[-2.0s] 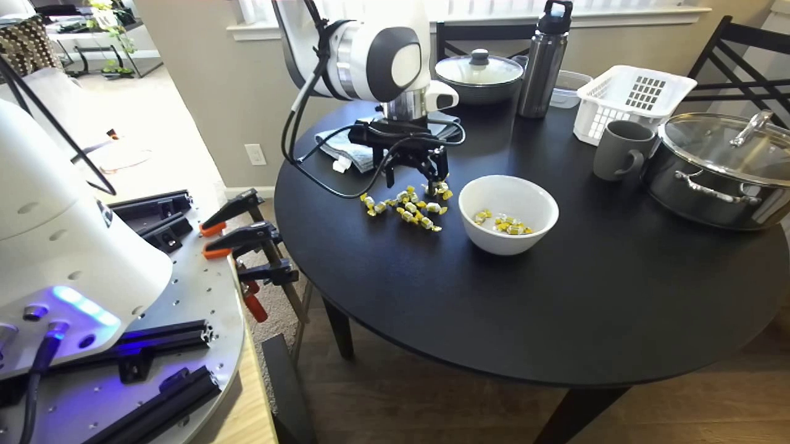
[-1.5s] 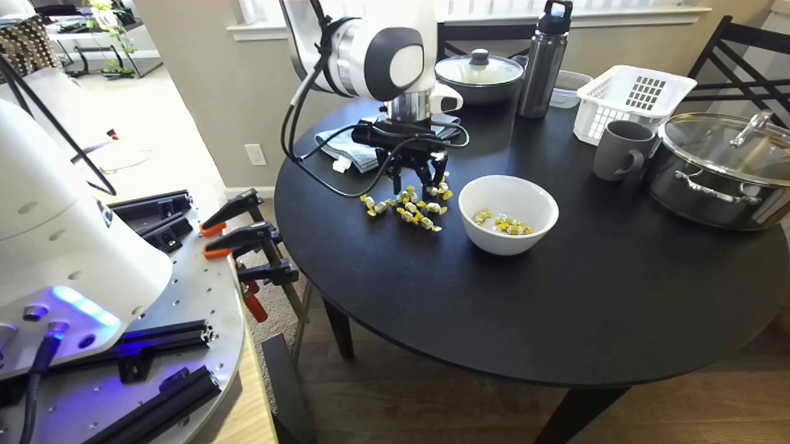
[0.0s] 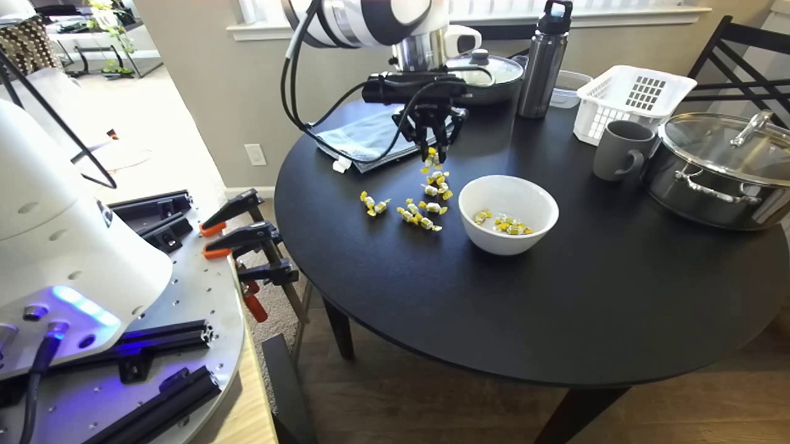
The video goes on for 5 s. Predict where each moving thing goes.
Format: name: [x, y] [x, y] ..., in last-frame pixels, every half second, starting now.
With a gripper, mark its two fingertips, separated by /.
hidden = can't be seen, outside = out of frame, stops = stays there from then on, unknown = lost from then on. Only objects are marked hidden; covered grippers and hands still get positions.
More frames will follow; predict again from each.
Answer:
yellow wrapped candy: [428, 162] [461, 163] [490, 164] [491, 163] [492, 200] [492, 224] stops
yellow wrapped candy: [434, 159] [468, 160] [498, 160] [498, 159] [505, 196] [509, 221] [509, 221] stops
gripper: [441, 162]/[428, 161] [494, 158]/[476, 159] [506, 160]/[488, 163] [505, 160]/[489, 164] [512, 153]/[482, 161] [492, 136]/[450, 150] [460, 166]/[421, 171] [462, 200]/[421, 202] [477, 200]/[435, 200] [467, 195]/[427, 195] [461, 192]/[432, 192]

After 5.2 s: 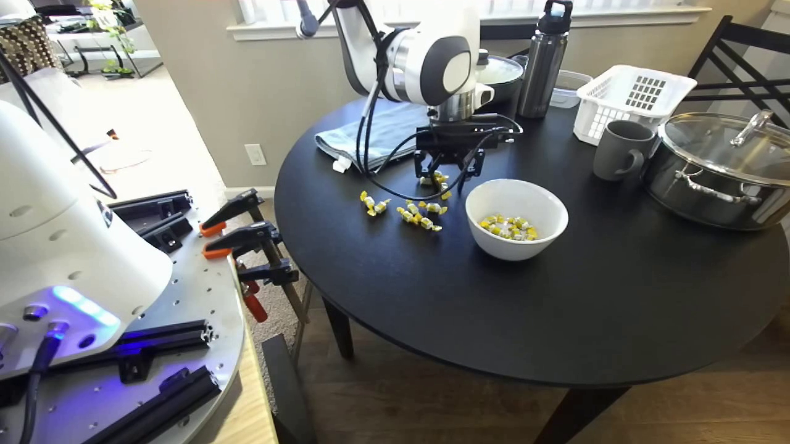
yellow wrapped candy: [444, 187] [449, 185] [453, 187] [459, 191] [459, 191] [459, 191] [459, 192] [459, 194] [459, 195] hidden hidden
gripper: [459, 191]/[437, 192] [449, 188]/[445, 188] [456, 175]/[452, 175] [464, 165]/[457, 166] [476, 175]/[448, 179] [475, 191]/[434, 193] [472, 201]/[443, 201] [462, 202]/[454, 201] [460, 197]/[460, 197] [483, 151]/[482, 151] [515, 135]/[514, 135]

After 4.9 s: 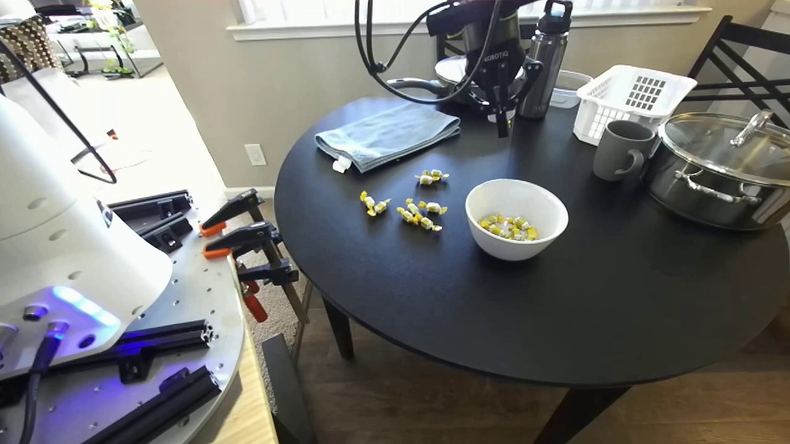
yellow wrapped candy: hidden [518, 132] [507, 226] stops
gripper: [506, 137]/[506, 137] [523, 132]/[523, 132] [527, 128]/[499, 138] [495, 124]/[450, 140] [466, 167]/[422, 175] [451, 169]/[412, 180] [444, 169]/[409, 182] [452, 162]/[420, 176] [448, 166]/[418, 179] [448, 164]/[420, 176] [444, 161]/[417, 174]

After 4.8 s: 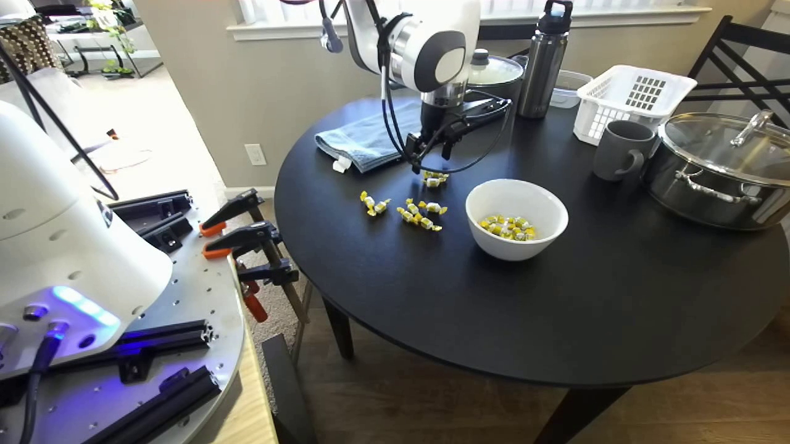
gripper: [445, 160]/[417, 173] [445, 163]/[420, 177] [438, 166]/[419, 182] [440, 165]/[424, 182] [445, 173]/[430, 190] [443, 171]/[428, 190] [435, 174]/[423, 189] [428, 181]/[424, 186] [432, 179]/[432, 179] [446, 163]/[438, 173] [457, 169]/[435, 188]

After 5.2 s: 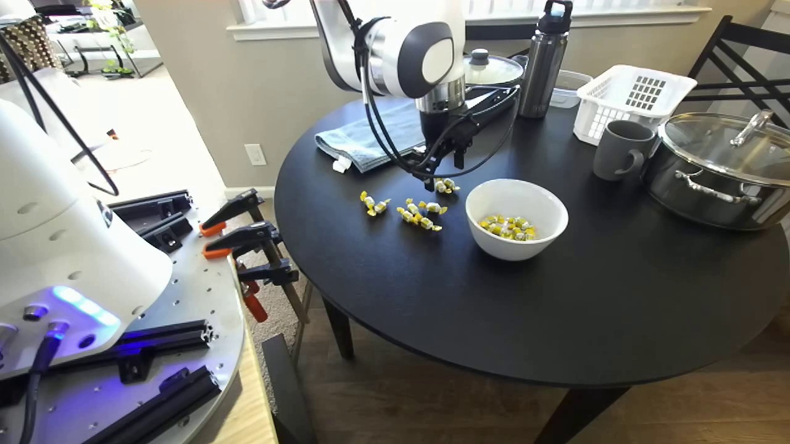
yellow wrapped candy: [443, 187] [443, 187] [443, 187] [446, 182] [473, 155] [497, 153] [507, 170] [507, 196] [507, 222] [507, 229] [507, 229]
yellow wrapped candy: [448, 185] [448, 185] [447, 184] [448, 180] [474, 153] [501, 150] [515, 168] [518, 194] [520, 220] [521, 227] [521, 227]
gripper: [458, 170]/[431, 190] [456, 177]/[426, 194] [449, 185]/[433, 194] [450, 185]/[438, 191] [474, 154]/[462, 161] [516, 145]/[500, 154] [513, 169]/[495, 177] [504, 156]/[466, 173] [461, 149]/[421, 165] [439, 167]/[401, 180] [430, 154]/[399, 176]

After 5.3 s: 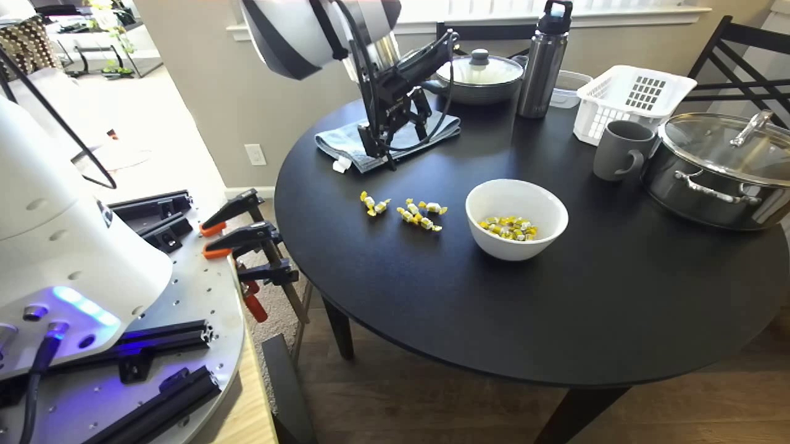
yellow wrapped candy: [432, 207] [432, 207] [432, 207] [432, 207] [432, 207] [432, 207] [434, 207] [448, 203] stops
yellow wrapped candy: [407, 216] [407, 216] [407, 216] [407, 216] [407, 216] [408, 216] [411, 215] [417, 211] [416, 196] [432, 170] [488, 157]
gripper: [424, 145]/[394, 169] [417, 161]/[383, 184] [413, 161]/[380, 185] [414, 177]/[385, 201] [419, 194]/[390, 219] [425, 201]/[397, 225] [420, 205]/[404, 220] [417, 206]/[411, 212] [411, 194]/[405, 200] [425, 169]/[420, 175] [479, 158]/[472, 165]

